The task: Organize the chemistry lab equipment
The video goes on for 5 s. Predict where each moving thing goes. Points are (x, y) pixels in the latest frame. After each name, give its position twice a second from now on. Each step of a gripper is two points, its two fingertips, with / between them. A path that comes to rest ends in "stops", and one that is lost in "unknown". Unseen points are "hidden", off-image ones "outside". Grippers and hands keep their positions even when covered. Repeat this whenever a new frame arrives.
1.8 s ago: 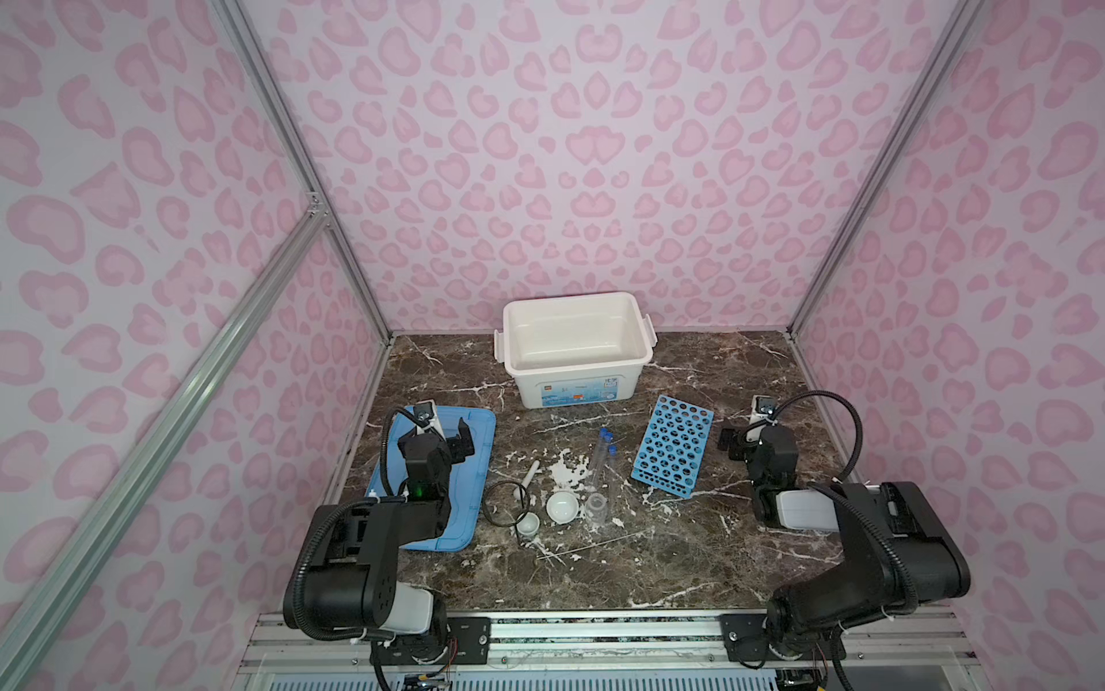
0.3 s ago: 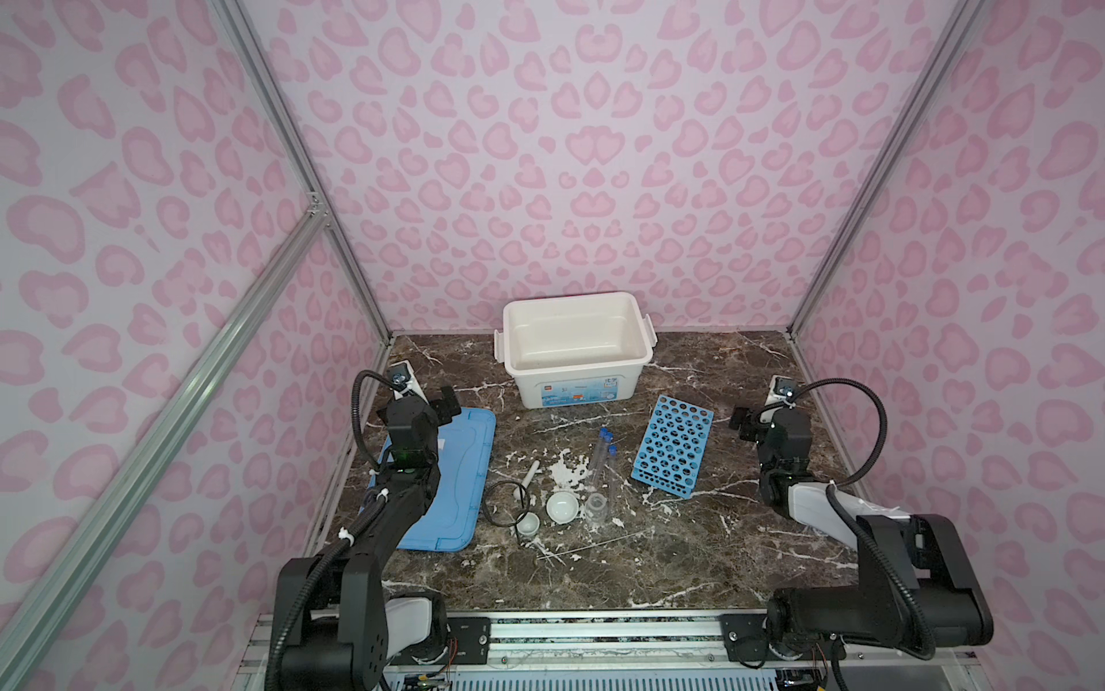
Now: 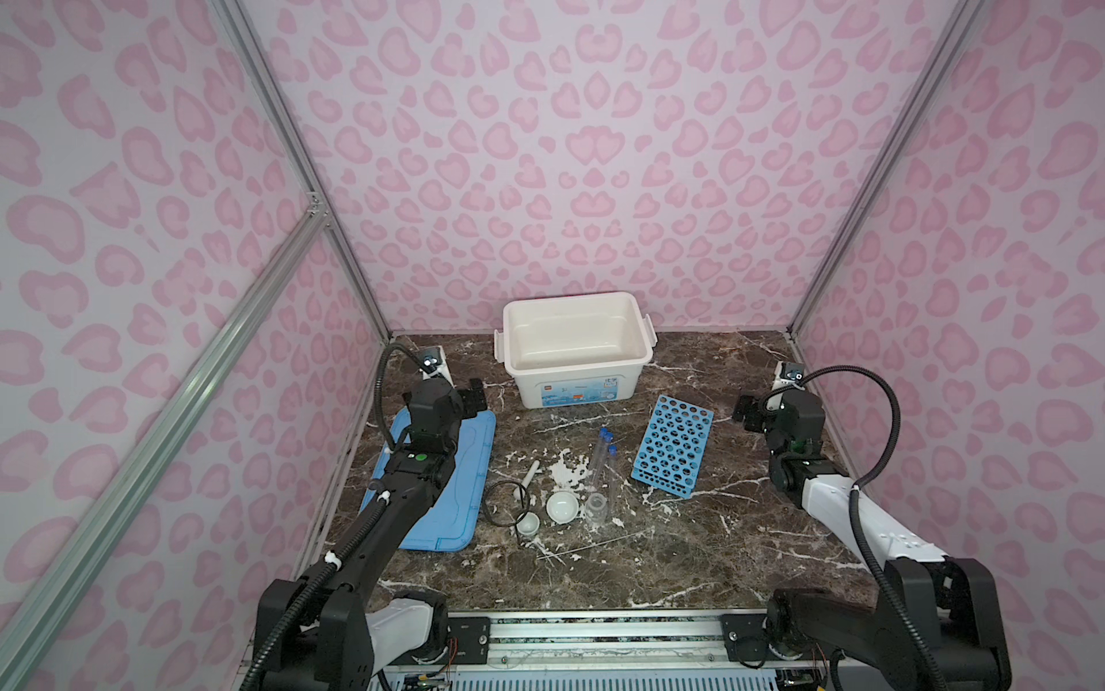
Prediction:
blue-capped test tube: (597, 449) (597, 449) (597, 449) (597, 449) (597, 449) (597, 449) (597, 449) (597, 449) (597, 449) (599, 441) (618, 425)
robot's left gripper: (428, 381)/(474, 374) (533, 398)/(574, 415) (565, 429)/(597, 445) (574, 445)/(601, 458) (575, 451)/(598, 462) (572, 452)/(593, 462) (568, 452)/(587, 460) (570, 455)/(580, 459) (574, 454)/(579, 456) (580, 442)/(585, 445) (604, 439)/(609, 443)
robot's right gripper: (742, 390)/(787, 398) (708, 396)/(748, 398) (700, 404)/(738, 406) (701, 406)/(740, 409) (702, 407)/(741, 411) (704, 409)/(743, 412) (700, 409)/(738, 412) (688, 408)/(723, 412) (685, 409)/(719, 413) (668, 411)/(695, 416) (648, 406)/(661, 412)

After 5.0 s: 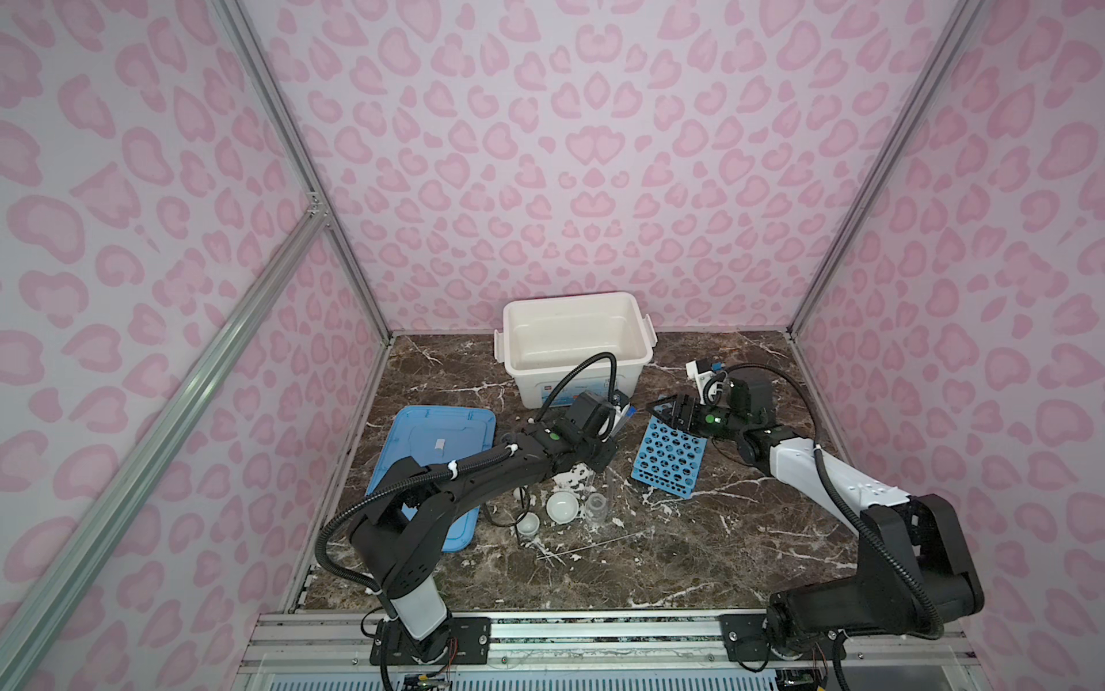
blue-capped test tube: (618, 425) (630, 425) (634, 425) (635, 425) (635, 425) (637, 425) (656, 416) (678, 408) (681, 417) stops
robot's left gripper: (604, 439)/(609, 443) (614, 441)/(619, 446) (617, 445)/(622, 450) (618, 445)/(622, 450) (617, 447)/(621, 452) (614, 445)/(624, 457) (593, 431)/(616, 451) (569, 420)/(597, 433) (570, 430)/(598, 442) (572, 436)/(598, 448) (575, 439)/(601, 451)
robot's right gripper: (648, 406)/(661, 412) (643, 411)/(652, 417) (642, 410)/(648, 415) (643, 416)/(648, 420) (644, 420)/(647, 422) (645, 421)/(647, 422) (663, 403)/(665, 404) (685, 391)/(689, 390) (684, 401)/(688, 400) stops

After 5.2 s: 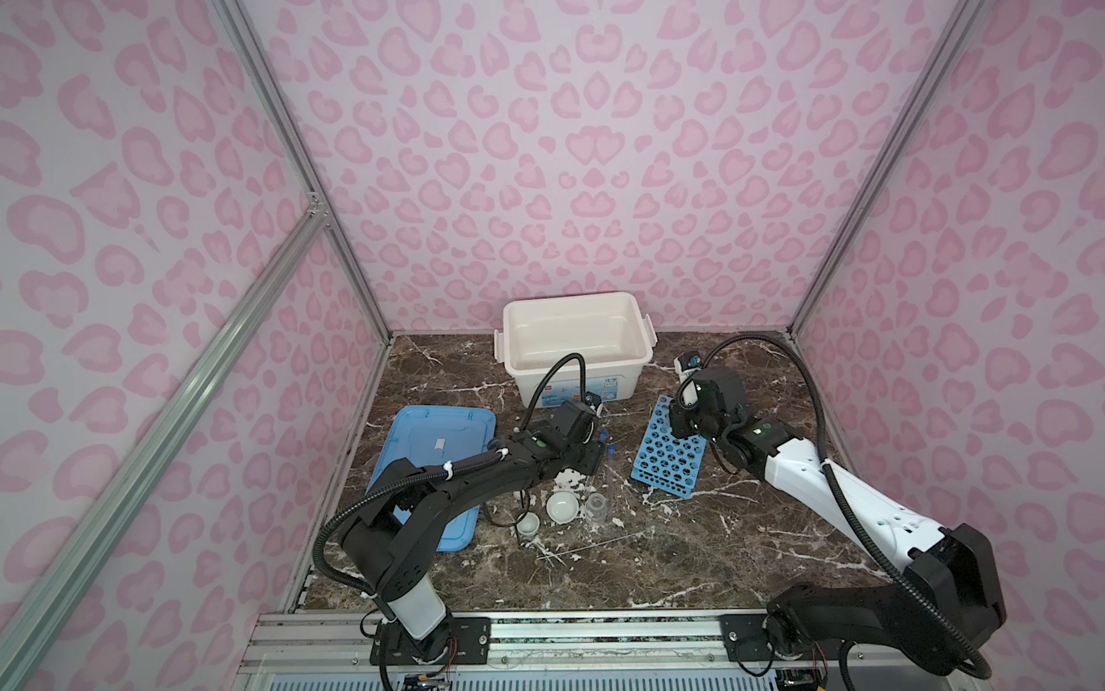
robot's right gripper: (674, 403)/(678, 402) (665, 412)/(669, 411) (662, 412)/(666, 410) (662, 411)/(666, 410) (662, 409)/(666, 408) (660, 416)/(673, 412) (656, 418)/(677, 411) (657, 411)/(683, 405) stops

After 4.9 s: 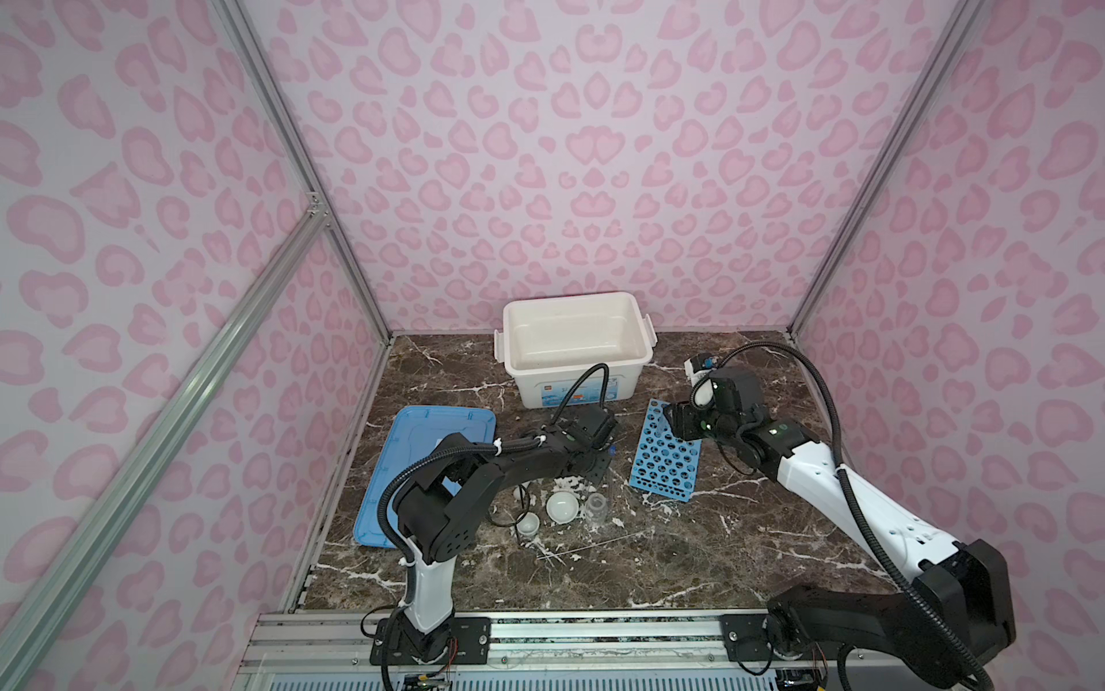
blue-capped test tube: hidden hidden (601, 441) (617, 430) (641, 440) (649, 444) stops
robot's left gripper: (586, 459)/(599, 465) (588, 460)/(593, 463) (588, 442)/(593, 444) (604, 441)/(609, 445) (627, 450)/(632, 455) (636, 451)/(640, 457) stops
robot's right gripper: (665, 411)/(690, 407) (676, 407)/(702, 405) (686, 409)/(709, 410) (687, 420)/(703, 424) (676, 421)/(686, 425) (669, 428)/(677, 432) stops

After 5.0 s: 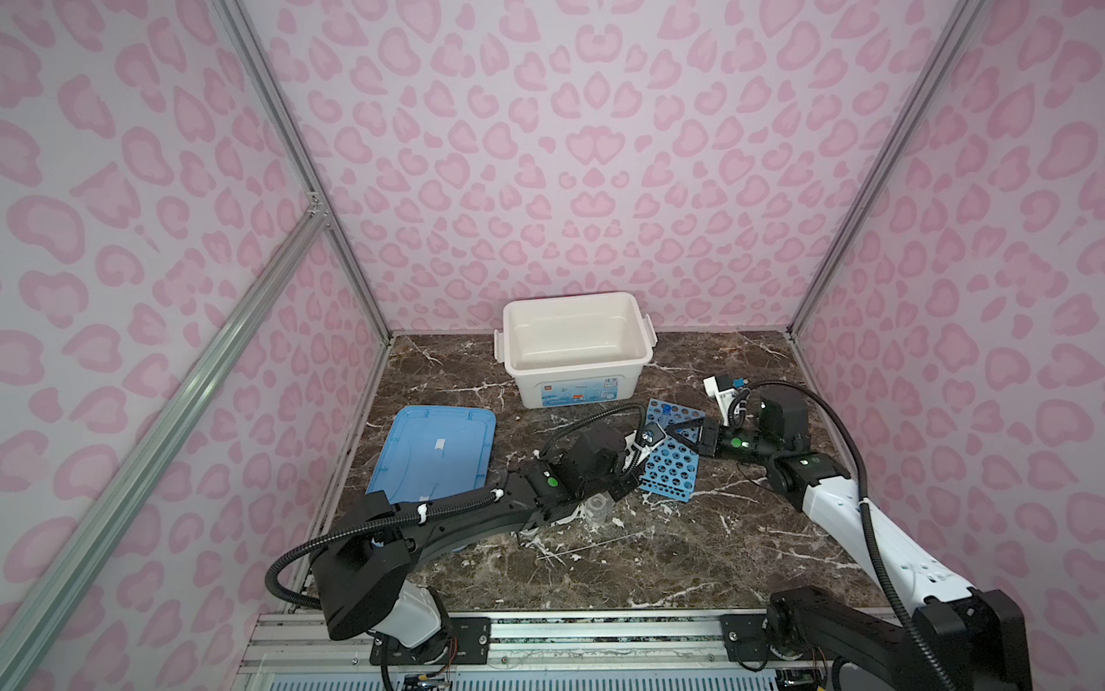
robot's left gripper: (637, 446)/(646, 460) (618, 430)/(650, 469) (593, 420)/(631, 450) (585, 422)/(624, 448) (584, 424)/(623, 450) stops

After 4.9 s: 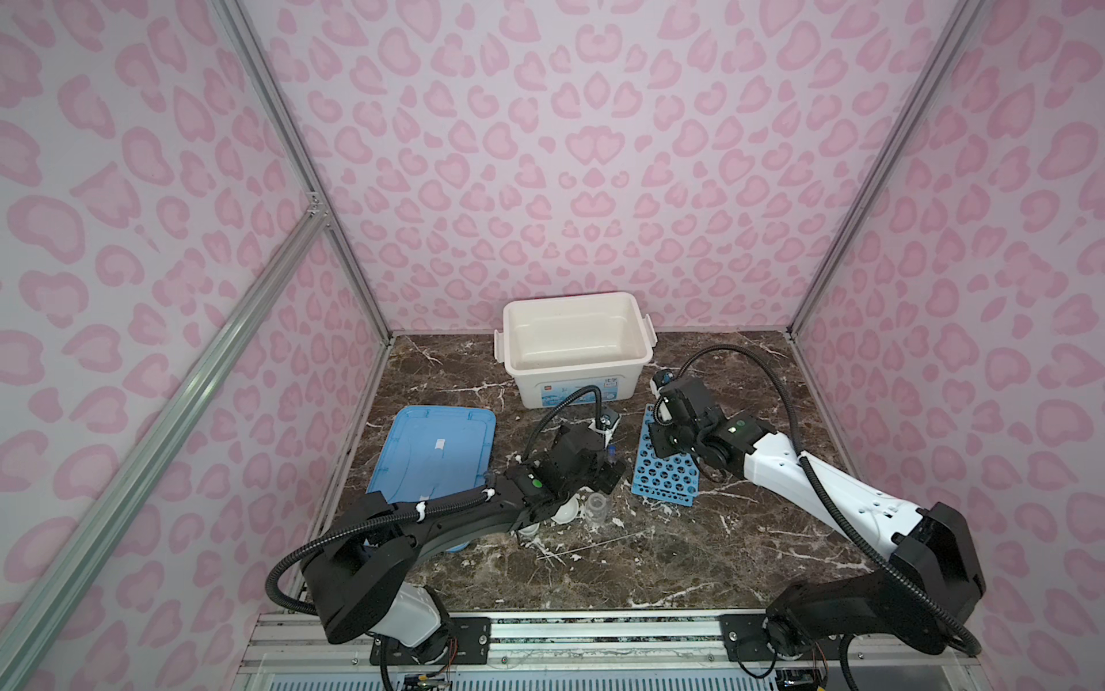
robot's left gripper: (584, 431)/(622, 457) (584, 431)/(622, 457) (583, 431)/(621, 457) (583, 432)/(621, 458) (583, 433)/(621, 459) (584, 437)/(621, 462) (588, 438)/(624, 463) (593, 448)/(622, 467) (597, 459)/(619, 472) stops
robot's right gripper: (656, 429)/(662, 427) (659, 431)/(664, 429) (659, 430)/(663, 429) (655, 431)/(666, 428) (650, 427)/(669, 422) (655, 418)/(676, 413) (667, 415)/(689, 412) (682, 414)/(704, 412) (688, 417)/(709, 416) stops

